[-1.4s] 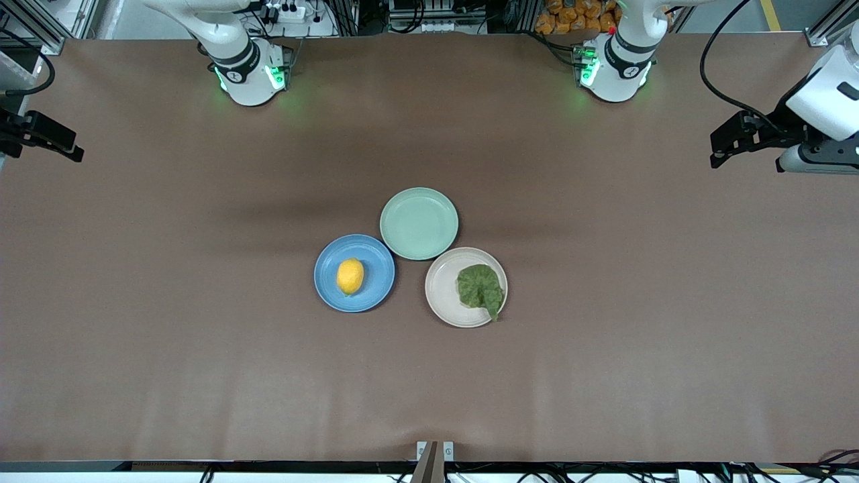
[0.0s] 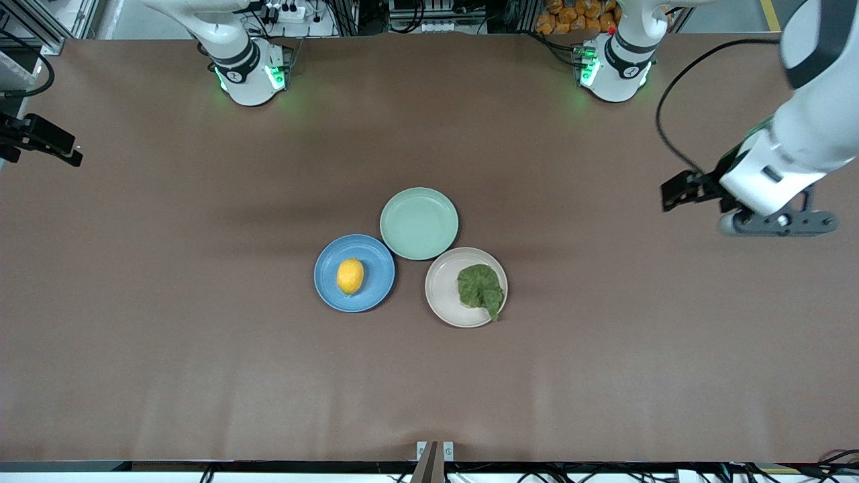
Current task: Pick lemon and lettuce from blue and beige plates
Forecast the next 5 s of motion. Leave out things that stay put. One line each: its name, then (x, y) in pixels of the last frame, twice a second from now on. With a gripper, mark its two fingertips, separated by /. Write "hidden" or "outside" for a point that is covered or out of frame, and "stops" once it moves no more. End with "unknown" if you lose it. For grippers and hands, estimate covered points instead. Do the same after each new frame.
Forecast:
yellow lemon: (350, 276) (350, 276) (350, 276) (350, 276) (350, 276) (350, 276) (350, 276) (350, 277) (343, 278) (300, 276) (258, 275)
green lettuce leaf: (481, 290) (481, 290) (481, 290) (481, 290) (481, 290) (481, 290) (481, 290) (481, 290) (488, 296) (536, 306) (584, 316)
robot's left gripper: (667, 206)/(720, 207) (599, 250)/(646, 242) (527, 288)/(565, 273) (487, 298)/(520, 282) (464, 298)/(495, 282) (466, 300)/(497, 285) (469, 300)/(494, 288) (477, 298)/(480, 296) (480, 302)/(481, 302) (521, 312)/(522, 312) (586, 322)/(587, 321)
robot's right gripper: (23, 158)/(79, 161) (54, 165)/(110, 164) (145, 198)/(194, 195) (234, 232)/(278, 232) (295, 258)/(335, 262) (318, 276)/(355, 279) (330, 277)/(365, 280) (340, 279)/(363, 281) (337, 279)/(360, 282) (314, 278)/(338, 281) (243, 278)/(269, 279)

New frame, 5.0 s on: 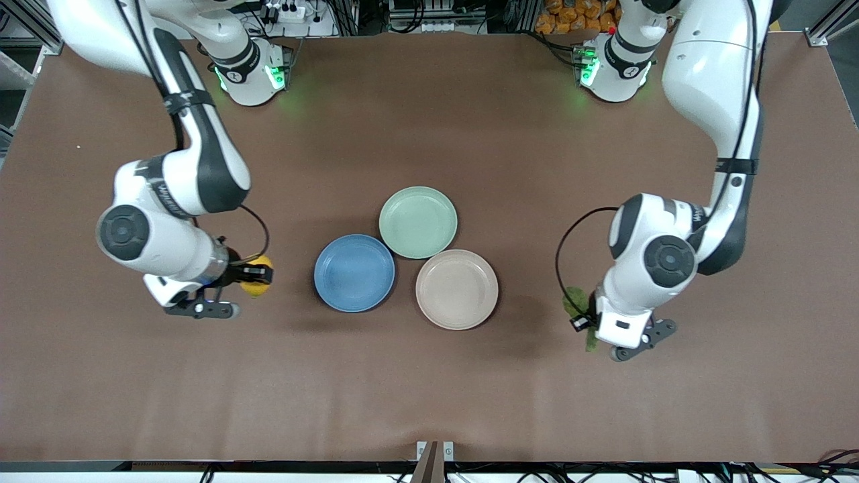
yellow lemon: (256, 275) (196, 271) (174, 253) (187, 250) (196, 256) stops
green lettuce leaf: (585, 317) (627, 322) (623, 337) stops
robot's left gripper: (588, 322)/(589, 321) (627, 328)/(632, 326) (617, 321)/(646, 309) (636, 283)/(671, 267) (660, 247)/(695, 230) (679, 235)/(720, 223) (690, 194)/(743, 190) (714, 158)/(773, 159) stops
robot's right gripper: (241, 278)/(267, 279) (180, 274)/(206, 273) (160, 258)/(186, 258) (174, 253)/(197, 253) (183, 257)/(206, 257) (187, 260)/(210, 261) (154, 261)/(191, 262) (137, 250)/(178, 251) (127, 221)/(171, 223) (89, 197)/(137, 200) (44, 175)/(98, 179)

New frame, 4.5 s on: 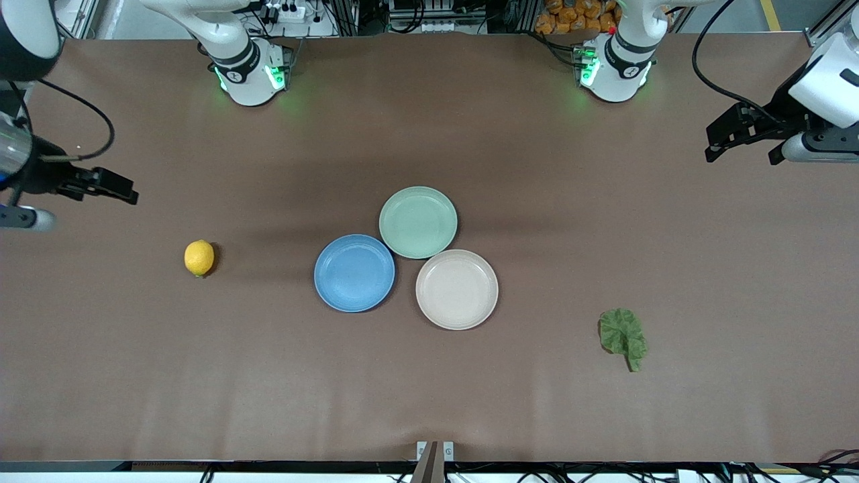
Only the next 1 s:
robot's right gripper: (86, 196)/(136, 199) (42, 174)/(96, 179) (24, 161)/(81, 167)

